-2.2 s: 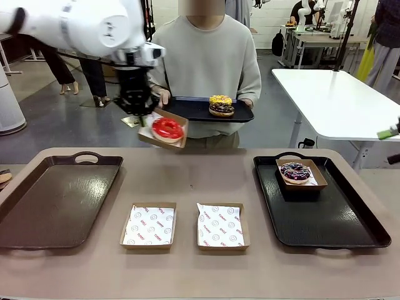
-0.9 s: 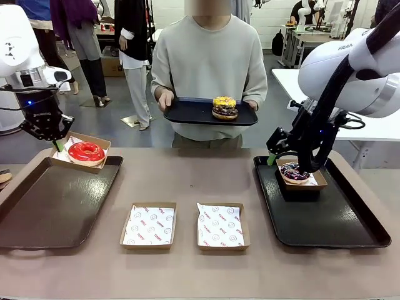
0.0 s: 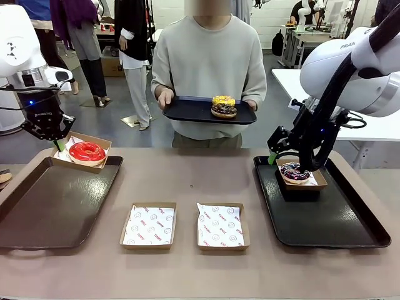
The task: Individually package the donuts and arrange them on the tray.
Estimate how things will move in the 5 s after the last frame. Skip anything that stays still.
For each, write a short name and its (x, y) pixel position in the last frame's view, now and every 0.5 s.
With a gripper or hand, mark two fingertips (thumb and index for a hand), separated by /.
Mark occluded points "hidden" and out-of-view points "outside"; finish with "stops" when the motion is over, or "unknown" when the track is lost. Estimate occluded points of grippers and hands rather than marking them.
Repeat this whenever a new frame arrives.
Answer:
red glazed donut: (87, 154) (74, 159) (65, 166) (66, 170) (67, 171) (73, 170) (77, 170) stops
paper-lined cardboard box: (81, 152) (68, 157) (60, 164) (61, 169) (62, 170) (68, 169) (72, 168) (73, 168) (73, 169) stops
robot's left gripper: (61, 150)/(60, 150) (47, 155)/(47, 155) (38, 161)/(38, 161) (43, 167)/(42, 168) (43, 168)/(42, 168) (50, 166)/(50, 166) (54, 166)/(53, 166) (55, 166)/(54, 166) (64, 165)/(47, 166) (68, 162)/(42, 164) (68, 161)/(41, 163)
robot's right gripper: (299, 172)/(270, 163) (285, 182)/(254, 179) (265, 203)/(233, 205) (264, 207)/(232, 208) (265, 209)/(233, 210) (266, 218)/(234, 217) (261, 221)/(229, 220) (257, 222)/(226, 219) (246, 224)/(236, 224) (241, 225)/(241, 225) (241, 225)/(241, 225)

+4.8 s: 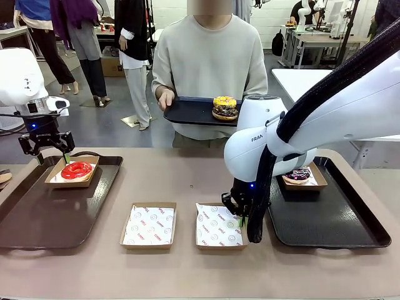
yellow glazed donut: (225, 103) (225, 103) (224, 103) (223, 103) (222, 103) (219, 104) (218, 102) (214, 91) (218, 110) (222, 129) (223, 136)
chocolate sprinkle donut: (225, 112) (225, 112) (224, 112) (223, 112) (222, 112) (220, 113) (220, 114) (221, 115) (220, 115) (220, 116) (217, 116)
paper-lined cardboard box: (221, 226) (227, 210) (230, 189) (228, 163) (227, 137) stops
small dark navy tray: (211, 111) (210, 111) (210, 111) (209, 112) (208, 112) (206, 113) (205, 114) (207, 114) (206, 115) (206, 116) (203, 117)
hand on the left: (169, 106)/(164, 111) (168, 105)/(163, 111) (169, 103)/(166, 106) (173, 97)/(175, 96) (176, 91)/(183, 86) (214, 100)/(227, 98) (210, 103)/(226, 105) (204, 97)/(220, 91) (202, 98)/(210, 97) (201, 100)/(200, 103) (188, 105)/(183, 109)
robot's left gripper: (67, 163)/(43, 164) (68, 159)/(40, 162) (48, 139)/(28, 155) outside outside stops
robot's right gripper: (242, 225)/(240, 225) (242, 222)/(242, 222) (260, 177)/(259, 177) (258, 144)/(258, 144) (248, 134)/(248, 134) (245, 131)/(245, 131) stops

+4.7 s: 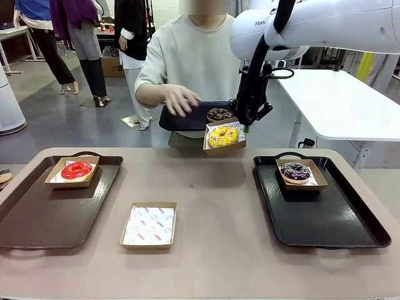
yellow glazed donut: (223, 136) (223, 137) (223, 137) (253, 147) (294, 172) (298, 182) stops
chocolate sprinkle donut: (220, 116) (215, 117) (211, 118) (211, 118) (218, 116) stops
paper-lined cardboard box: (224, 136) (224, 136) (224, 136) (257, 145) (299, 171) (303, 180) stops
small dark navy tray: (206, 116) (201, 118) (197, 119) (196, 118) (204, 116) stops
hand on the left: (201, 101)/(196, 106) (180, 108)/(175, 112) (160, 115)/(154, 118) (155, 115)/(149, 118) (163, 113)/(157, 117) stops
hand on the right: outside outside outside (241, 112)/(238, 116) (249, 110)/(246, 114) stops
robot's left gripper: outside outside outside outside outside (38, 128)/(15, 140) (72, 151)/(43, 154) (106, 181)/(75, 181) (132, 211)/(101, 208) (136, 219)/(106, 216) (136, 218)/(106, 215)
robot's right gripper: (246, 131)/(245, 131) (246, 131)/(245, 131) (246, 131)/(245, 131) (272, 136)/(271, 136) (317, 161)/(316, 161) (322, 174)/(321, 174) stops

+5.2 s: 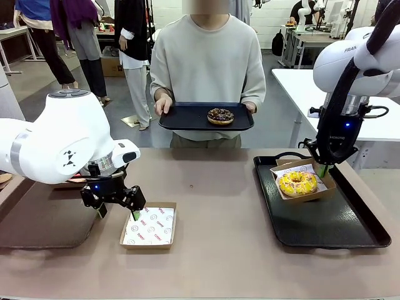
yellow glazed donut: (298, 184) (298, 185) (300, 195) (301, 203) (300, 206) (299, 208) (298, 209) (298, 211) (300, 217) stops
paper-lined cardboard box: (302, 181) (303, 182) (305, 192) (306, 201) (305, 204) (304, 205) (304, 206) (304, 208) (305, 214) stops
robot's left gripper: (136, 218)/(106, 215) (136, 219)/(106, 216) (138, 220)/(107, 219) (147, 218)/(115, 218) (147, 219)/(116, 218) (145, 220)/(114, 219) (135, 222)/(125, 222) (130, 222)/(129, 222) stops
robot's right gripper: (321, 176)/(321, 176) (322, 177)/(321, 177) (324, 187)/(323, 187) (325, 197)/(324, 197) (324, 201)/(323, 201) (323, 201)/(323, 201) (322, 202)/(322, 202) (322, 204)/(321, 203) (335, 206)/(311, 203) (335, 206)/(310, 203) (338, 204)/(308, 199)

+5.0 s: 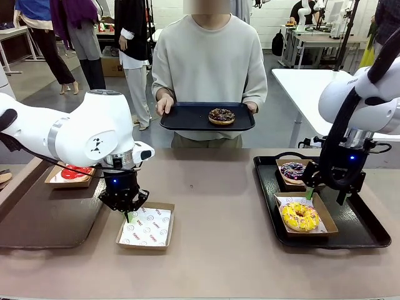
chocolate sprinkle donut: (222, 116) (222, 116) (221, 116) (219, 116) (217, 116) (214, 115) (208, 112) (191, 146) (188, 150) (180, 150) (173, 149)
paper-lined cardboard box: (146, 226) (143, 206) (158, 165) (168, 158) (178, 151) (184, 147) (183, 147) (183, 147) (183, 148) (176, 148) (169, 148)
small dark navy tray: (208, 116) (208, 116) (207, 115) (205, 115) (203, 115) (203, 116) (204, 117) (206, 118) (206, 118) (202, 118) (199, 118)
hand on the left: (167, 112)/(161, 116) (168, 112)/(161, 115) (168, 110)/(161, 114) (183, 113)/(185, 114) (197, 116)/(209, 115) (202, 118)/(221, 115) (194, 116)/(214, 114) (174, 146)/(198, 149) (175, 140)/(186, 147) outside outside
hand on the right: (254, 111)/(251, 116) (254, 111)/(251, 115) (252, 111)/(249, 115) (251, 111)/(247, 115) (249, 111)/(245, 115) (248, 111)/(244, 116) (249, 111)/(246, 116) (251, 111)/(247, 116) (251, 111)/(247, 116) (246, 112)/(242, 116) (242, 112)/(238, 116)
robot's left gripper: (129, 220)/(129, 220) (125, 197)/(124, 197) (138, 159)/(137, 159) (158, 141)/(157, 141) (165, 142)/(164, 142) (166, 141)/(165, 141) (165, 141)/(165, 141) (165, 141)/(165, 141) (165, 141)/(165, 141) (165, 141)/(165, 141) (150, 140)/(150, 140)
robot's right gripper: (338, 204)/(308, 199) (362, 193)/(339, 178) (394, 193)/(389, 170) outside outside stops

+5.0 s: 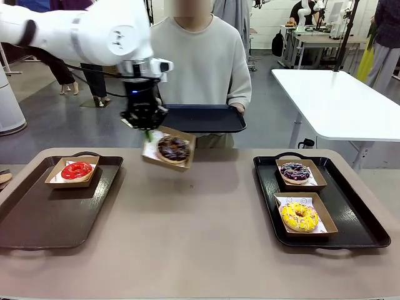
chocolate sprinkle donut: (173, 149) (99, 178) (62, 203) (58, 209) (58, 210) (63, 209) (67, 210) stops
paper-lined cardboard box: (169, 148) (92, 176) (55, 201) (51, 207) (51, 208) (55, 207) (60, 208) stops
small dark navy tray: (199, 118) (197, 118) (209, 115) (244, 107) (275, 98) (295, 96) (315, 100) (329, 105) (341, 112) (342, 116) (342, 116)
hand on the left: outside (152, 111)/(149, 117) (164, 109)/(163, 118) (202, 106)/(203, 113) (244, 102)/(246, 108) (283, 103)/(286, 108) (314, 110)/(317, 115) (333, 115)/(338, 120) (345, 120)/(349, 125) stops
hand on the right: (242, 112)/(238, 116) (240, 112)/(237, 116) (250, 108)/(245, 112) (272, 96)/(267, 101) (286, 84)/(281, 89) (289, 81)/(281, 87) (297, 86)/(290, 91) (309, 93)/(301, 96) (321, 99)/(313, 102) stops
robot's left gripper: (150, 140)/(150, 140) (75, 161)/(74, 161) (32, 194)/(31, 194) (32, 199)/(32, 199) (31, 200)/(30, 200) (36, 199)/(35, 199) (47, 199)/(41, 199) (53, 197)/(37, 197) (57, 195)/(30, 194) (60, 179)/(32, 185) (2, 145)/outside

